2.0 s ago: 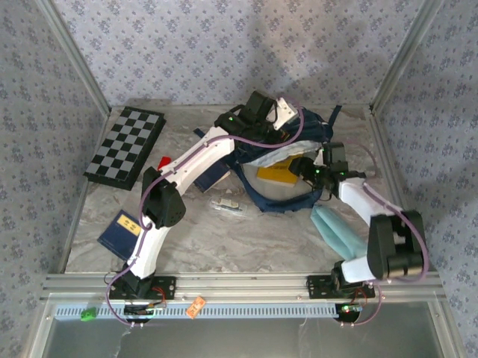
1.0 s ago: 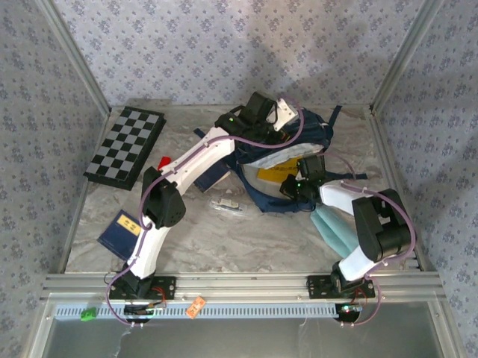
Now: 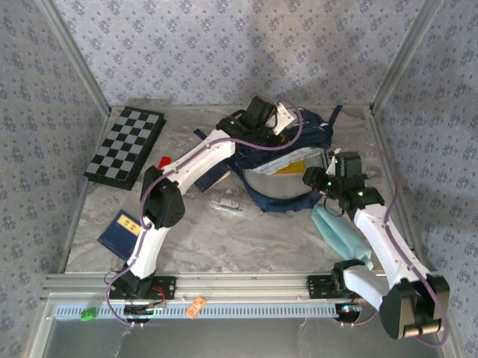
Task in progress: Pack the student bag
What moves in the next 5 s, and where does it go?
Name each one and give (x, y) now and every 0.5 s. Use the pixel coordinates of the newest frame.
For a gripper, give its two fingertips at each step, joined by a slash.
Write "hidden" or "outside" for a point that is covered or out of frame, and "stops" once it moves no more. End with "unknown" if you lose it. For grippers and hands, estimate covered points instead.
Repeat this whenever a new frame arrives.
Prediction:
blue book with yellow label: (206, 169) (205, 168) (203, 168) (202, 167) (200, 169) (198, 172) stops
robot's left gripper: (285, 140)/(285, 141) (252, 142)/(265, 148) (181, 185)/(195, 180) (170, 194)/(181, 185) (172, 193)/(183, 183) (167, 193)/(178, 182) (176, 185)/(186, 177) stops
robot's right gripper: (306, 175)/(314, 179) (300, 177)/(312, 182) (236, 176)/(249, 177) (215, 174)/(229, 174) (214, 168)/(231, 168) (207, 182)/(222, 181) (211, 168)/(224, 169) (206, 173)/(219, 174) (200, 174)/(214, 176) (198, 170)/(211, 172) (197, 168)/(205, 170)

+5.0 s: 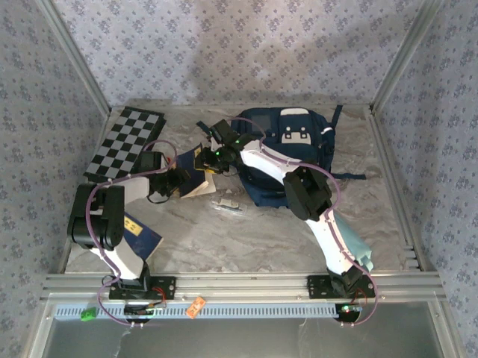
blue book with yellow label: (195, 172) (195, 171) (203, 159) (211, 146) (210, 142) (213, 140) (220, 136) (222, 138) (263, 149) (308, 162) (326, 177)
robot's left gripper: (180, 186)/(188, 179) (180, 186)/(188, 179) (177, 174)/(188, 164) (189, 158)/(197, 146) (203, 151)/(207, 143) (207, 147)/(207, 146) (216, 142)/(217, 141) (215, 146)/(215, 145) (210, 154)/(218, 152) (245, 158)/(257, 168) (269, 164)/(278, 180)
robot's right gripper: (197, 168)/(205, 170) (201, 169)/(202, 169) (203, 155)/(204, 155) (221, 149)/(221, 149) (225, 145)/(225, 145) (226, 147)/(236, 155) (225, 145)/(233, 154) (232, 152)/(233, 152) (264, 152)/(265, 153) (313, 178)/(314, 179) (327, 187)/(328, 188)

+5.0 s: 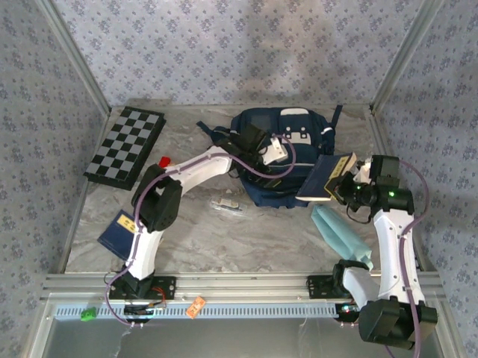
navy blue backpack: (282, 155) (282, 155) (281, 153) (278, 152) (274, 150) stops
blue book with yellow label: (326, 177) (325, 177) (326, 177) (310, 170) (289, 161) (271, 151) (271, 153) (274, 148) (276, 143) hidden hidden
robot's left gripper: (269, 163)/(277, 180) (281, 170)/(284, 177) (281, 164)/(281, 164) (276, 128)/(276, 128) (274, 124)/(274, 124) (274, 124)/(274, 124) (273, 123)/(273, 123) (274, 122)/(274, 122) (274, 123)/(274, 123) (238, 154)/(253, 156) (145, 194)/(168, 179)
robot's right gripper: (327, 187)/(328, 188) (327, 186)/(328, 188) (328, 186)/(329, 188) (320, 191)/(321, 193) (291, 175)/(292, 176) (277, 157)/(281, 162) (283, 161)/(291, 167) (271, 175)/(272, 176) (281, 167)/(284, 169) (284, 184)/(293, 187) (243, 200)/(258, 200)

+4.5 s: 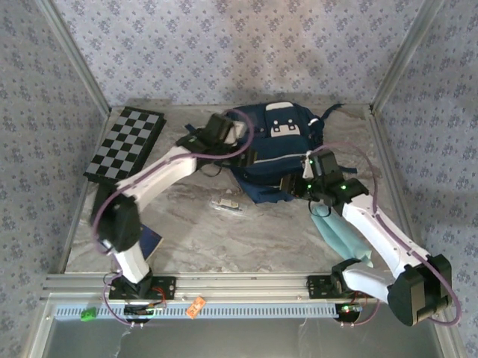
blue book with yellow label: (134, 239) (134, 239) (134, 239) (139, 231) (146, 222) (159, 204) (163, 197) (162, 199) (160, 203) (160, 208) (167, 207)
robot's left gripper: (236, 154)/(252, 156) (144, 195)/(167, 180) (108, 240)/(121, 213) (117, 257)/(125, 229) (128, 247)/(139, 225) (155, 214)/(168, 198) (143, 217)/(154, 199) (142, 222)/(152, 202) (130, 231)/(138, 209) (139, 225)/(147, 206) (154, 220)/(165, 204)
robot's right gripper: (283, 185)/(293, 187) (243, 200)/(258, 199) (220, 202)/(240, 199) (219, 203)/(241, 199) (222, 202)/(245, 198) (218, 196)/(241, 193) (188, 179)/(207, 175) (170, 184)/(186, 178) (173, 218)/(185, 210) (173, 205)/(188, 200) (174, 213)/(190, 209)

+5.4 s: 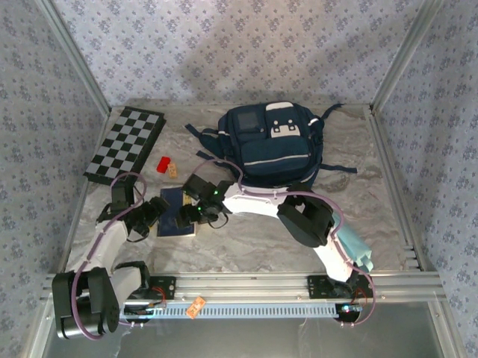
blue book with yellow label: (177, 212) (177, 211) (177, 210) (177, 209) (178, 209) (178, 206) (176, 192) (188, 170) (186, 164) (192, 161) (200, 158)
robot's left gripper: (153, 223)/(166, 208) (155, 225)/(167, 210) (159, 224)/(170, 210) (160, 224)/(171, 210) (160, 224)/(172, 211) (160, 225)/(172, 211) (147, 210)/(156, 191) (162, 190)/(166, 174) (174, 176)/(176, 168) (177, 168)/(177, 167) (191, 159)/(191, 158)
robot's right gripper: (182, 223)/(200, 219) (184, 211)/(198, 210) (182, 210)/(196, 209) (176, 204)/(187, 204) (181, 205)/(187, 206) (185, 208)/(185, 208) (180, 189)/(181, 189) (193, 166)/(193, 166) (193, 161)/(193, 161) (200, 160)/(202, 161) (210, 163)/(223, 175)

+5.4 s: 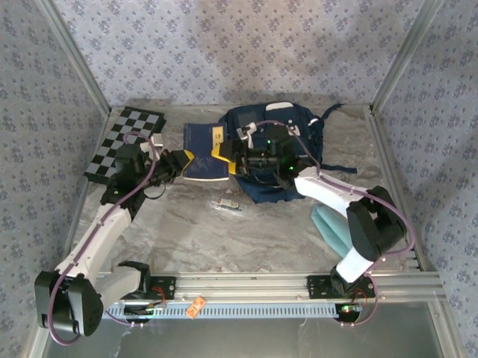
navy blue backpack: (272, 149) (272, 149) (272, 149) (272, 149) (272, 149) (267, 148) (261, 148) (242, 152) stops
yellow book: hidden hidden hidden hidden hidden hidden (264, 145) (246, 150) (245, 151) hidden hidden
blue book with yellow label: (206, 152) (220, 158) (258, 170) (297, 183) (316, 192) (314, 192) (311, 192) (276, 174) (248, 156) (246, 155) (246, 152)
robot's left gripper: (192, 157)/(192, 156) (193, 159)/(194, 158) (188, 161)/(198, 155) (240, 160)/(253, 169) (266, 161)/(276, 177) (273, 167)/(275, 170) (256, 139)/(256, 139) (242, 129)/(243, 129) stops
robot's right gripper: (213, 153)/(218, 163) (221, 163)/(221, 163) (243, 169)/(244, 170) (303, 192)/(304, 193) (321, 203)/(322, 203) (320, 203)/(321, 203) (318, 201)/(319, 202) (279, 182)/(279, 183) (255, 157)/(259, 160) (253, 174)/(259, 177) (256, 167)/(258, 168)

